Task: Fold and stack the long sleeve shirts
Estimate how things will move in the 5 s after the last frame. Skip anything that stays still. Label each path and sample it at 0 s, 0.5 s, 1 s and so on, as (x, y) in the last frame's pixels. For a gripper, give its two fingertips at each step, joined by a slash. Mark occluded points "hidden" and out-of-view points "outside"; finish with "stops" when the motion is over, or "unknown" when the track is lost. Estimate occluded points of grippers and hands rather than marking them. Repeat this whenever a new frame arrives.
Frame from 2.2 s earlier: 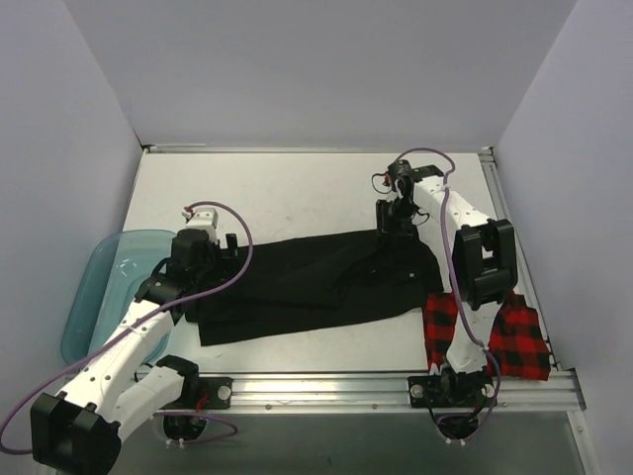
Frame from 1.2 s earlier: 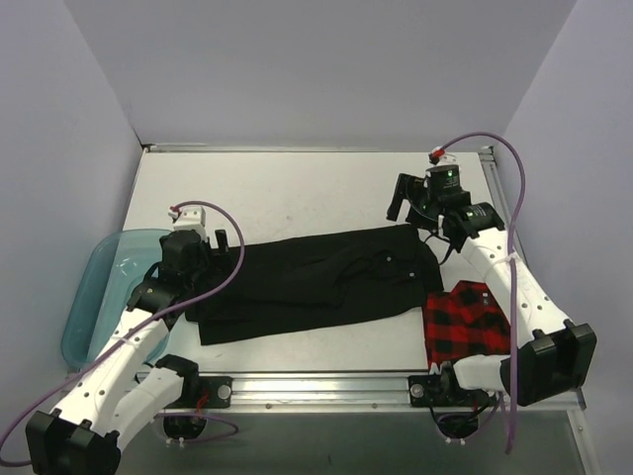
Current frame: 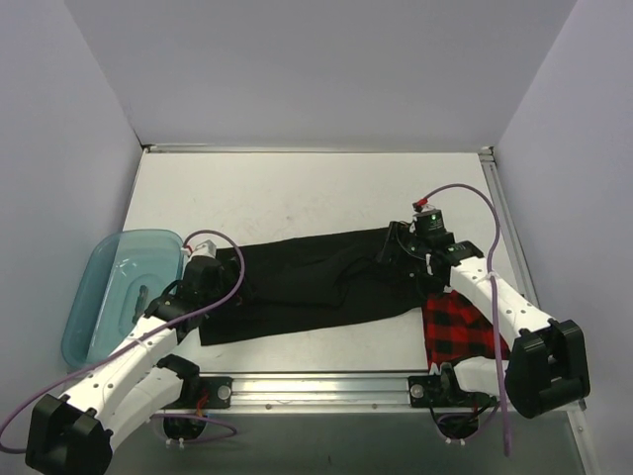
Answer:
left gripper: (219, 307)/(247, 292) (229, 304)/(255, 283) (242, 284)/(272, 273) (254, 284)/(289, 281) (261, 287)/(295, 285) (263, 287)/(292, 286) (251, 281)/(280, 276) (232, 279)/(263, 272) (228, 291)/(258, 281) (229, 297)/(256, 287) (233, 295)/(252, 287)
right gripper: (379, 261)/(408, 273) (377, 263)/(406, 274) (383, 262)/(410, 273) (388, 263)/(415, 272) (394, 262)/(411, 268) (403, 254)/(413, 258) (414, 245)/(423, 248) (391, 239)/(417, 246) (378, 240)/(406, 251) (375, 242)/(399, 253) (380, 243)/(396, 251)

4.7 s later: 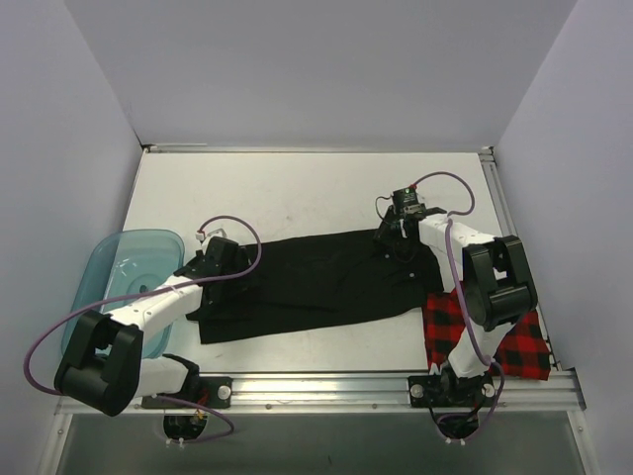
black long sleeve shirt: (315, 282) (315, 282) (315, 282) (315, 281) (314, 282) (313, 281) (313, 282) (312, 280) (311, 278) (311, 278) (319, 265)
left gripper: (230, 297)/(255, 287) (235, 294)/(248, 288) (232, 291)/(244, 286) (234, 285)/(253, 276) (251, 283)/(278, 273) (259, 299)/(281, 292) (237, 297)/(258, 289) (218, 294)/(238, 286) (219, 297)/(243, 286) (230, 307)/(264, 290) (250, 253)/(278, 241)
right gripper: (377, 242)/(398, 252) (384, 243)/(394, 249) (387, 237)/(394, 241) (385, 227)/(398, 234) (365, 237)/(393, 248) (329, 277)/(358, 286) (318, 280)/(349, 289) (316, 287)/(347, 295) (341, 295)/(372, 302) (360, 302)/(393, 307) (340, 314)/(369, 315)

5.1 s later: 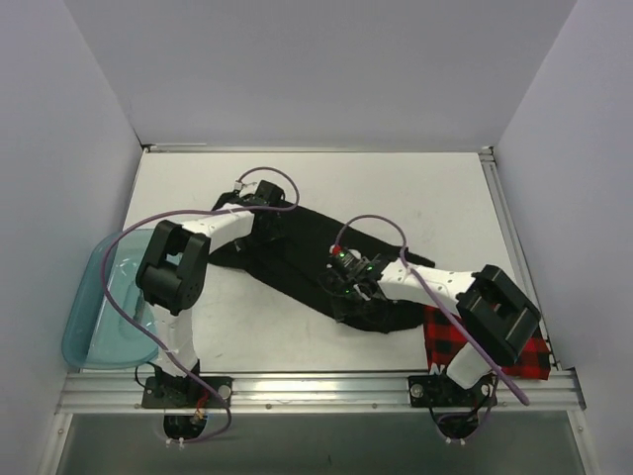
black long sleeve shirt: (320, 263) (306, 265) (309, 265) (308, 256) (307, 247) stops
left gripper: (253, 244)/(280, 233) (254, 207)/(278, 204) (268, 234)/(297, 227) (275, 236)/(305, 229) (281, 211)/(306, 207) (240, 229)/(258, 266) (225, 242)/(244, 281) (211, 256)/(232, 294) (198, 266)/(220, 304) (189, 255)/(212, 291) (186, 252)/(211, 287)
right gripper: (336, 316)/(365, 317) (287, 329)/(315, 323) (354, 313)/(386, 308) (342, 329)/(374, 320) (313, 315)/(347, 307) (300, 281)/(322, 295) (283, 290)/(306, 304) (266, 300)/(290, 313) (250, 311)/(277, 323) (245, 325)/(274, 336) (242, 324)/(269, 335)

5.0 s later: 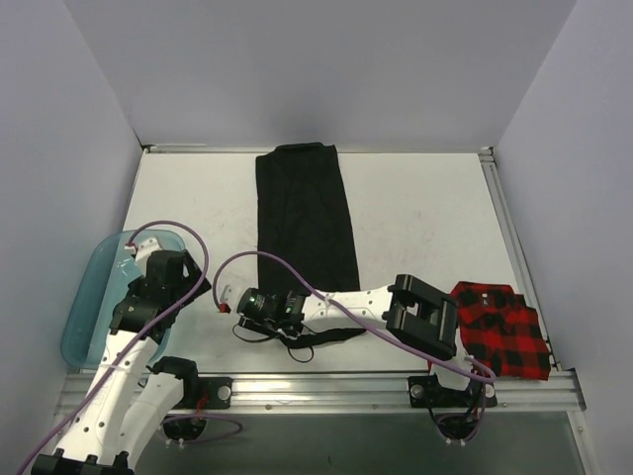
left gripper: (186, 252)/(211, 287) (205, 253)/(229, 288) (232, 270)/(252, 300) (259, 292)/(275, 315) (283, 298)/(293, 319) (294, 300)/(300, 316) (288, 311)/(293, 323) (262, 319)/(259, 337) (256, 305)/(253, 327) (264, 300)/(257, 322) (271, 290)/(271, 311)
right gripper: (242, 324)/(269, 334) (260, 290)/(272, 300) (274, 282)/(286, 290) (289, 281)/(300, 288) (299, 280)/(312, 286) (302, 280)/(321, 285) (299, 284)/(324, 287) (284, 297)/(313, 300) (296, 289)/(322, 297) (332, 288)/(355, 293) (347, 290)/(367, 294)

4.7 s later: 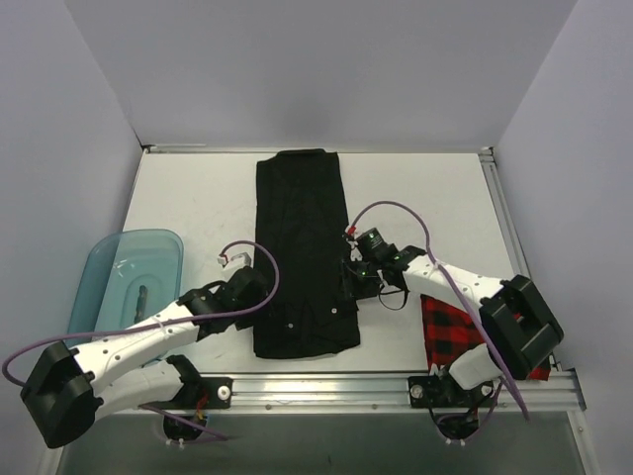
black long sleeve shirt: (304, 255) (305, 253) (306, 251) (305, 251) (305, 253) (309, 261) (311, 244) (311, 225) stops
left gripper: (268, 302)/(260, 324) (272, 284)/(276, 305) (261, 291)/(272, 318) (263, 310)/(270, 335) (263, 329)/(266, 341) (260, 338)/(263, 344) (260, 289)/(262, 295) (263, 235)/(265, 241) (263, 205)/(271, 219) (260, 180)/(280, 206) (266, 193)/(289, 215)
right gripper: (344, 295)/(366, 297) (348, 287)/(368, 293) (357, 306)/(379, 315) (349, 315)/(370, 327) (351, 317)/(363, 325) (357, 325)/(364, 330) (355, 283)/(361, 288) (350, 233)/(356, 238) (347, 213)/(357, 218) (344, 204)/(362, 209) (336, 205)/(358, 210)

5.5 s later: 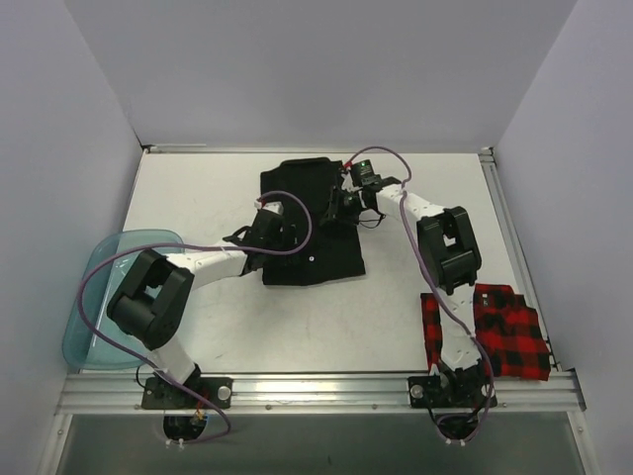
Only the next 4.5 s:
left gripper: (281, 261)/(300, 256) (275, 222)/(294, 218) (271, 213)/(290, 219) (269, 215)/(286, 237) (268, 215)/(282, 238) (268, 211)/(278, 224) (267, 208)/(274, 214) (267, 228)/(273, 234) stops
right gripper: (322, 223)/(341, 226) (329, 217)/(353, 226) (329, 222)/(356, 233) (327, 230)/(355, 243) (320, 241)/(349, 253) (308, 254)/(338, 264) (303, 266)/(333, 272) (311, 271)/(341, 272) (300, 277)/(331, 277) (286, 270)/(316, 270)

